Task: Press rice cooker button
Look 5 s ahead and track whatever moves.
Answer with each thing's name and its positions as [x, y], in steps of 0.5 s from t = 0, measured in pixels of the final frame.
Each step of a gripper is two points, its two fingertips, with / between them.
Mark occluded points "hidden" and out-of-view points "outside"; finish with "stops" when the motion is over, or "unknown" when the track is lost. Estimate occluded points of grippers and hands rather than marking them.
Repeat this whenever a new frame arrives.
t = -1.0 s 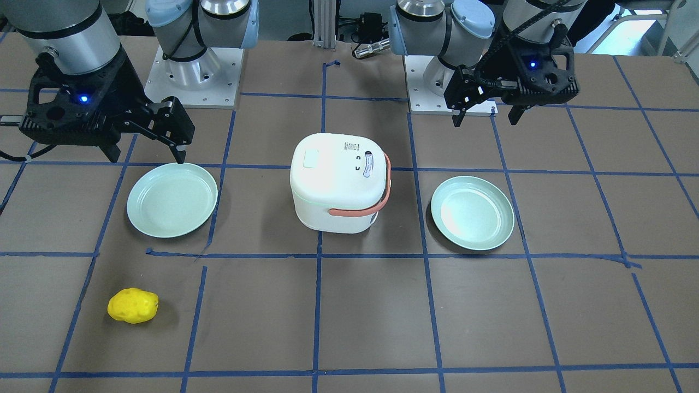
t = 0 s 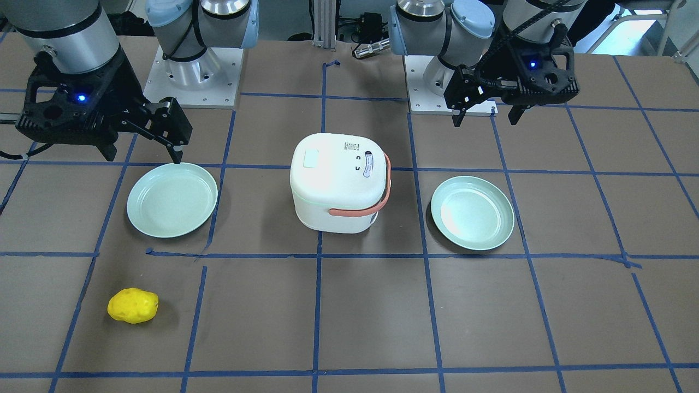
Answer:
white rice cooker lid: [339, 166] [339, 166] [339, 166] [339, 166] [339, 166] [339, 166] [339, 166] [339, 165] [343, 160] [348, 154] [357, 149]
robot's right gripper: [176, 159]/[115, 156] [176, 160]/[114, 157] [173, 163]/[122, 161] [204, 162]/[204, 162] [284, 159]/[284, 159] [310, 158]/[310, 158] [309, 159]/[309, 159] [307, 160]/[307, 160] [309, 162]/[309, 162] [307, 161]/[303, 160] [277, 165]/[229, 161]

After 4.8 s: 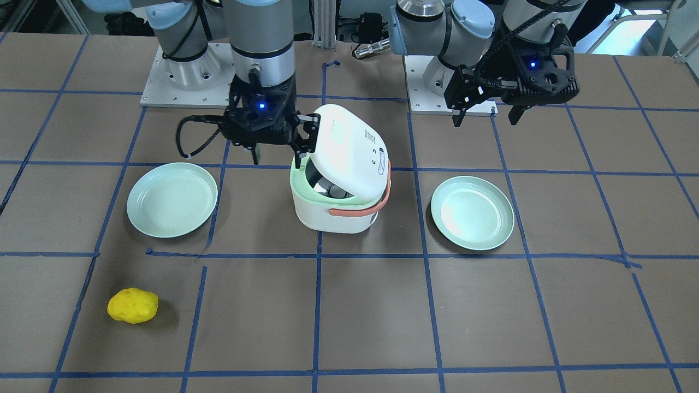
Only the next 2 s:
white rice cooker lid: [351, 151] [369, 147] [386, 143] stops
robot's right gripper: [296, 164]/[262, 161] [234, 168]/[176, 165] [185, 165]/[122, 167] [156, 166]/[91, 167] [164, 160]/[99, 162]

